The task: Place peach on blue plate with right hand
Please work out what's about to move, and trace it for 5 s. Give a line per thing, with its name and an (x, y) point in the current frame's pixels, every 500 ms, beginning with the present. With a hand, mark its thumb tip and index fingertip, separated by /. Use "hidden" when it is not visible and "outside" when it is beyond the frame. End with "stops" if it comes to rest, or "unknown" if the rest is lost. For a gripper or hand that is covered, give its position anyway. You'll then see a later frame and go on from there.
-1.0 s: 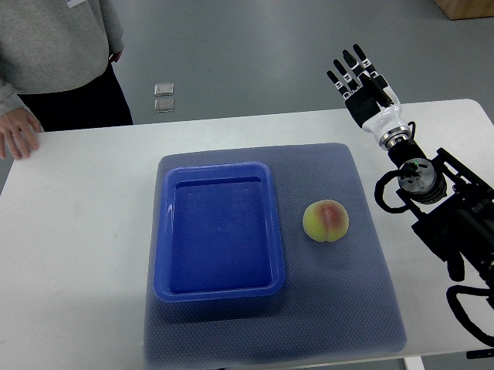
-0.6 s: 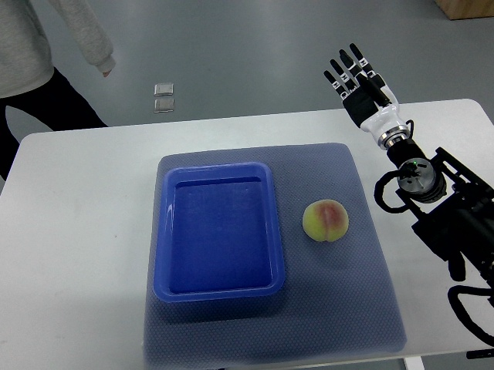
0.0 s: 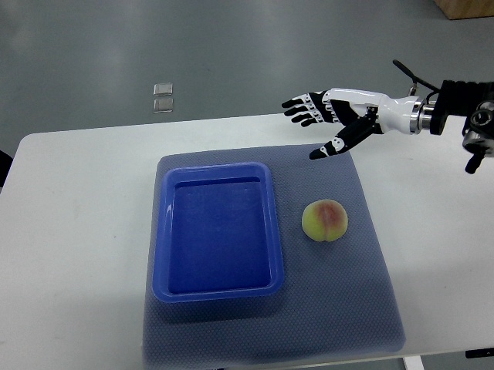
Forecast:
yellow-red peach: (326, 220) (326, 220) (326, 220) (326, 220) (325, 221) (323, 220) (326, 146) (310, 64) (225, 164) (200, 226) (211, 229)
black and white robot hand: (311, 156)/(283, 106) (373, 178)/(329, 141) (351, 208)/(311, 168) (343, 234)/(307, 194) (334, 241)/(303, 201) (323, 238)/(300, 208) (325, 165)/(300, 133) (310, 88)/(278, 48) (226, 184)/(198, 153) (200, 244)/(176, 218) (212, 243)/(182, 211)

